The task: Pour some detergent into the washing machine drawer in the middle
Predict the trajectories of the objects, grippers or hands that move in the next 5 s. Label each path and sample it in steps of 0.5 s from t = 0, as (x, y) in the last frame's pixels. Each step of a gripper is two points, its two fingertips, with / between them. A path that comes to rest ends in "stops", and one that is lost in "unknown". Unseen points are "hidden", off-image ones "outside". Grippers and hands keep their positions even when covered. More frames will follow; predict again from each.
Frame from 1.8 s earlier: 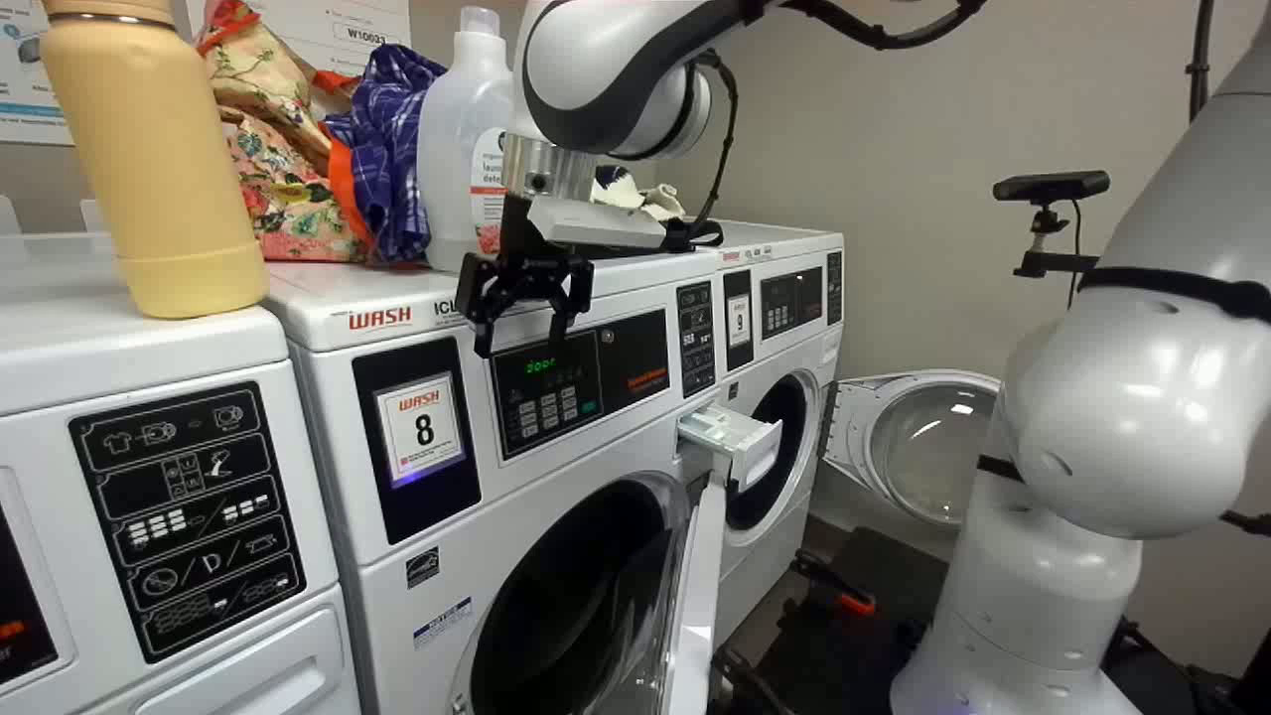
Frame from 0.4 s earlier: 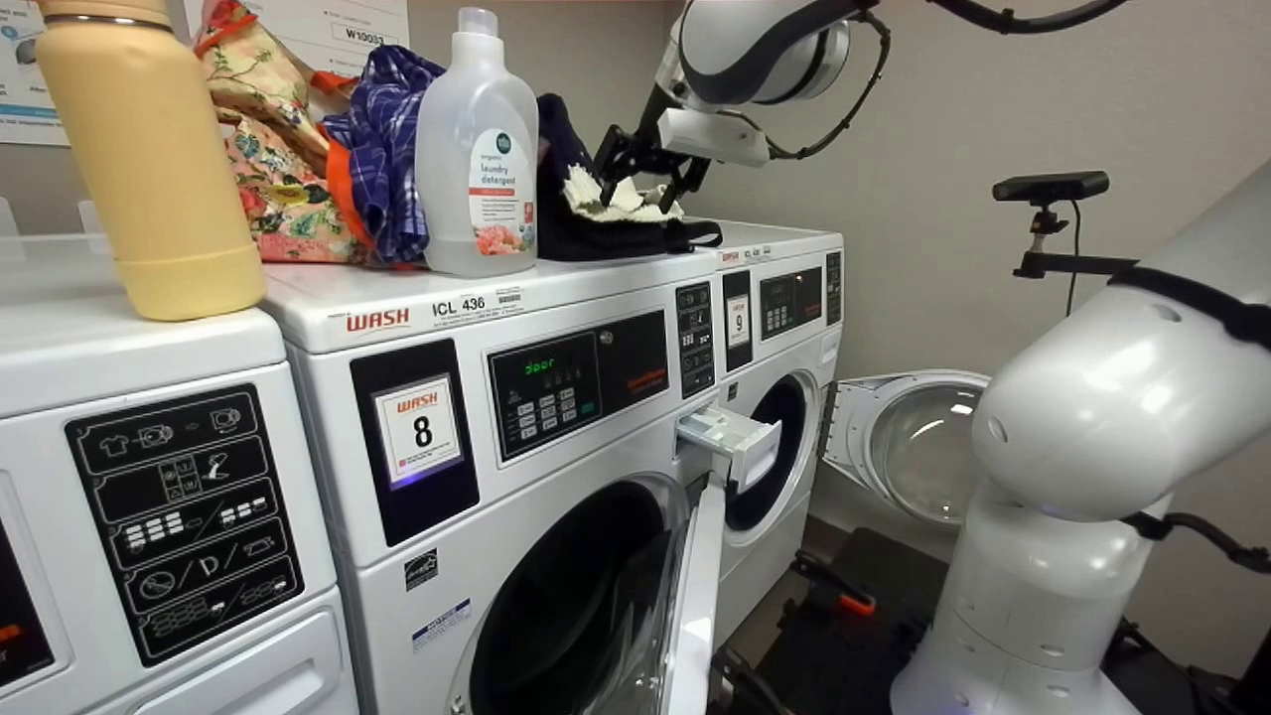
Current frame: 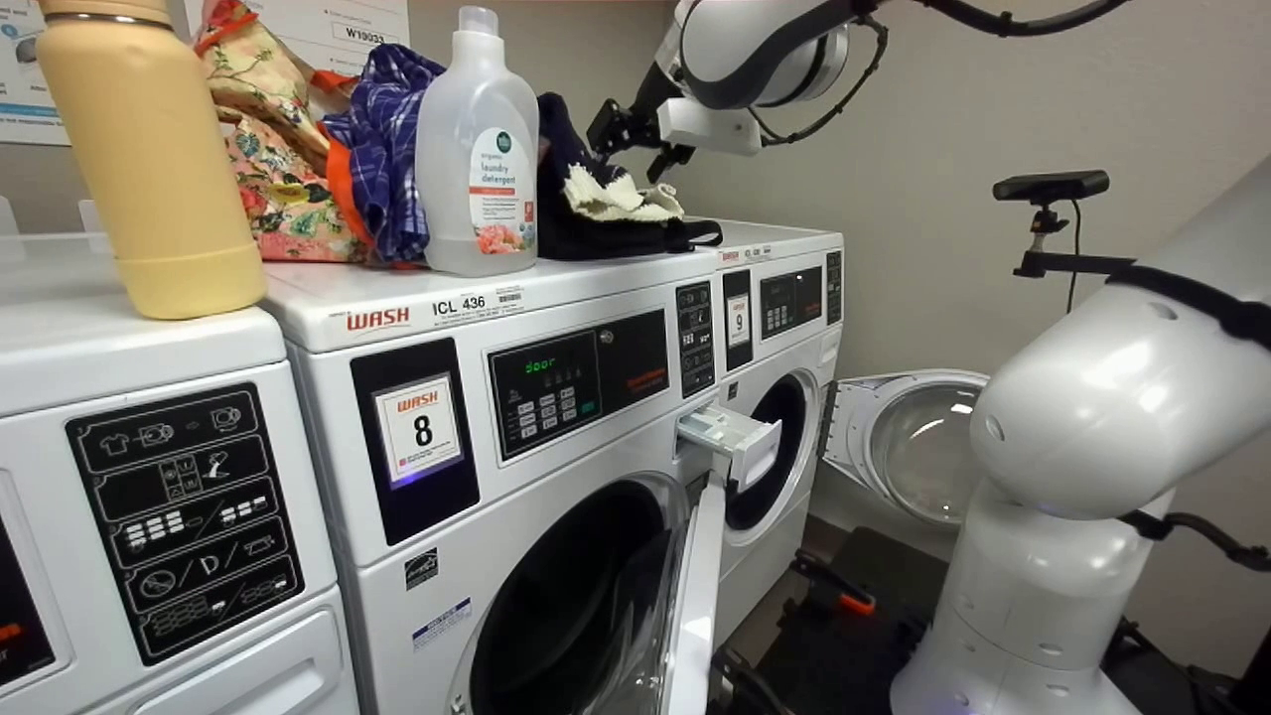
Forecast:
translucent white detergent bottle: (479, 153) (479, 153) (479, 153) (479, 153) (478, 153) (472, 152) (468, 151) (474, 150) (480, 145) (506, 136) (572, 122)
gripper: (648, 178)/(597, 171) (638, 160)/(592, 160) (609, 160)/(568, 164) (583, 161)/(544, 165) (563, 151)/(526, 154) (549, 142)/(512, 144) (530, 144)/(503, 143) (517, 153)/(509, 152) (525, 157)/(516, 154) (546, 135)/(536, 131) (587, 76)/(575, 70)

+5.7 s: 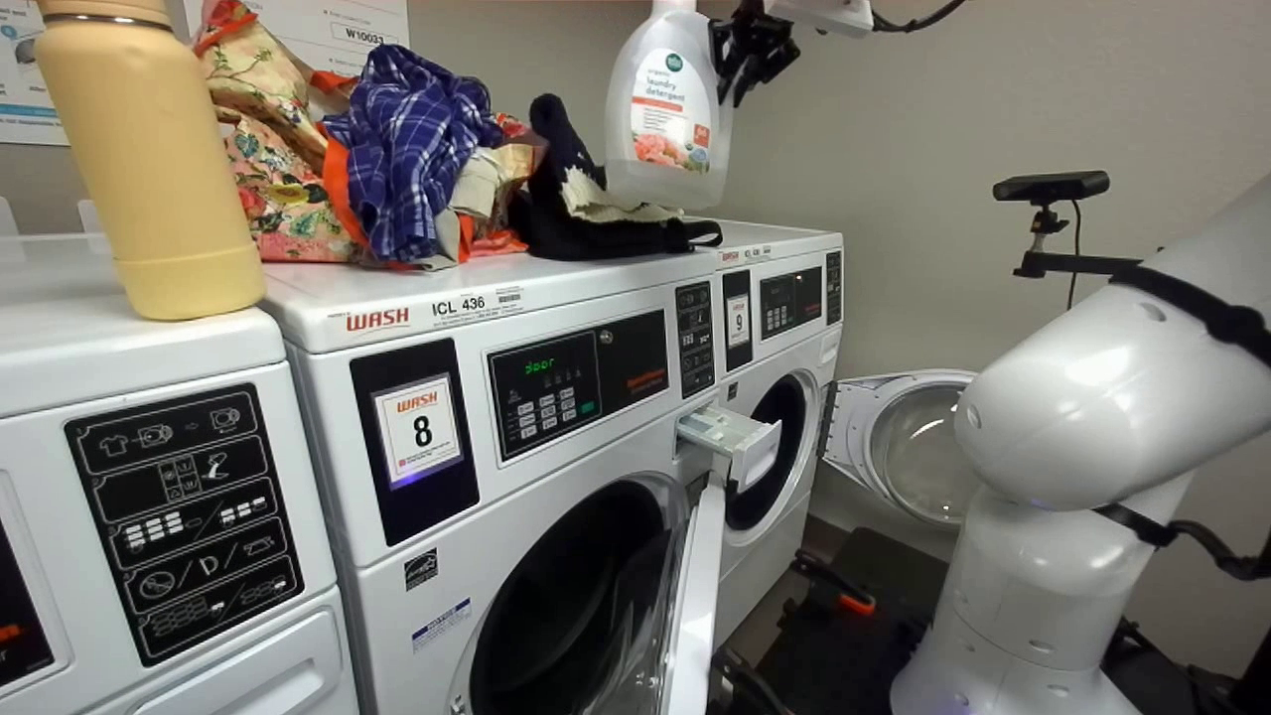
translucent white detergent bottle: (667, 101) (713, 151) (760, 201) (791, 247) (792, 285) (797, 315) (817, 310) (833, 311) (837, 307) (834, 308) (826, 312)
gripper: (733, 102)/(719, 100) (803, 155)/(789, 155) (834, 194)/(820, 197) (845, 210)/(833, 217) (832, 245)/(822, 253) (826, 264)/(817, 274) (836, 251)/(830, 264) (840, 250)/(837, 263) (830, 246)/(830, 260) (819, 242)/(822, 255) (802, 250)/(807, 262)

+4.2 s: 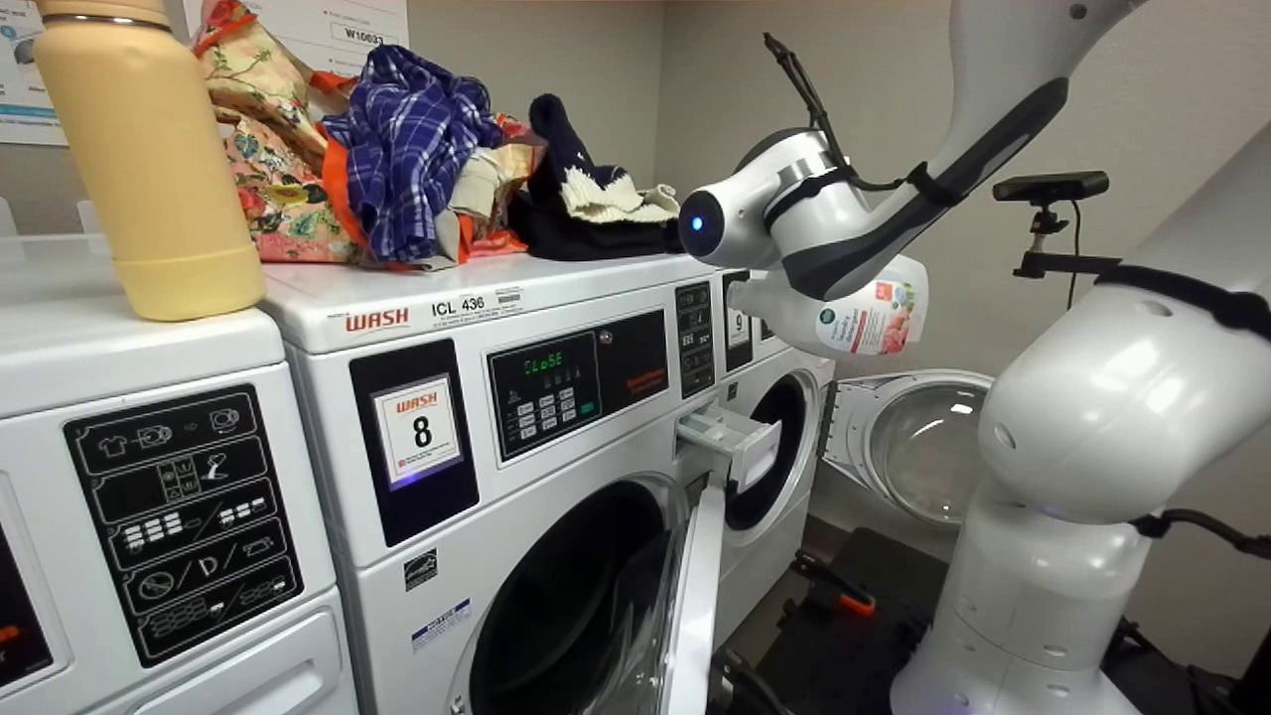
translucent white detergent bottle: (838, 306) (831, 310) (823, 313) (824, 317) (826, 316) (826, 310) (821, 305) (815, 301) (810, 298) (805, 294) (801, 292)
gripper: (826, 243)/(828, 256) (812, 242)/(816, 255) (798, 257)/(804, 269) (799, 277)/(806, 287) (795, 279)/(803, 289) (793, 270)/(802, 279) (787, 261)/(796, 270) (777, 261)/(786, 270) (768, 256)/(777, 264) stops

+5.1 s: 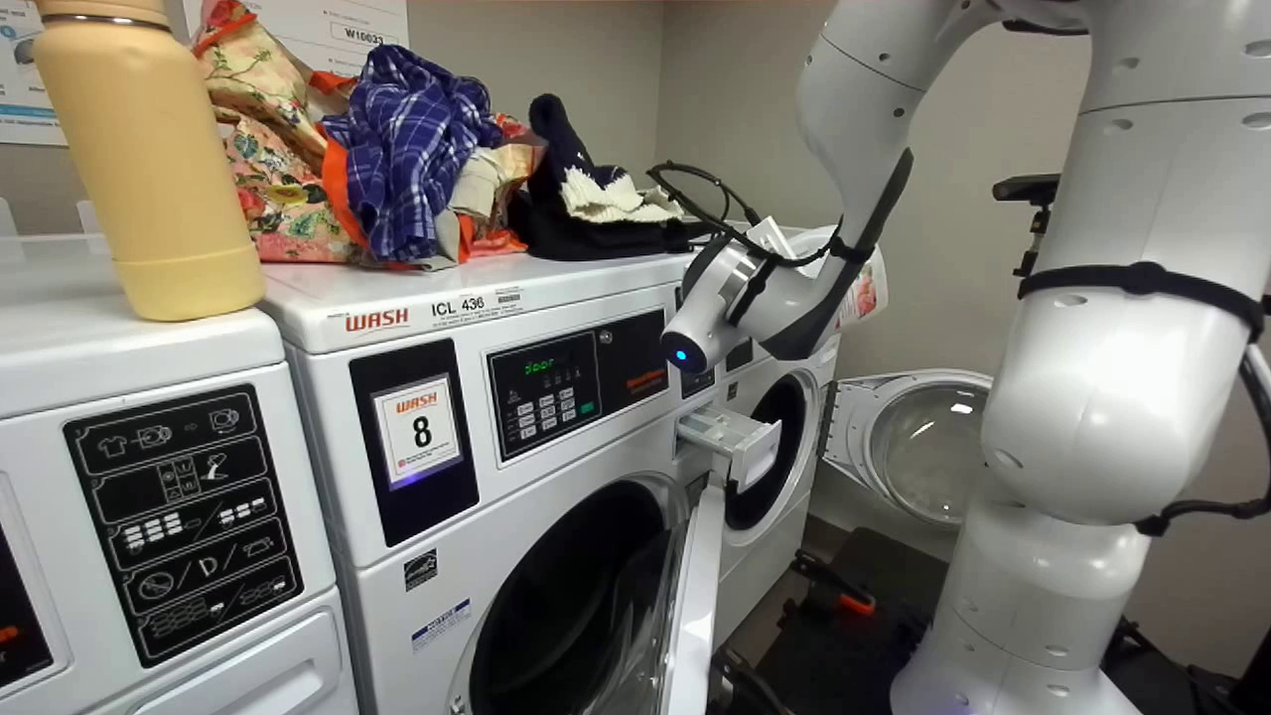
translucent white detergent bottle: (800, 292) (808, 291) (836, 272) (838, 253) (777, 200) (684, 130) (610, 108) (550, 128) (490, 148) (479, 152) (475, 153)
gripper: (778, 247)/(785, 258) (800, 240)/(803, 253) (837, 217)/(836, 231) (865, 194)/(858, 208) (828, 150)/(817, 162) (751, 69)/(736, 78) (631, 51)/(615, 54) (548, 69)/(531, 71) (544, 112)/(528, 113) (549, 120)/(528, 120) (565, 87)/(509, 84)

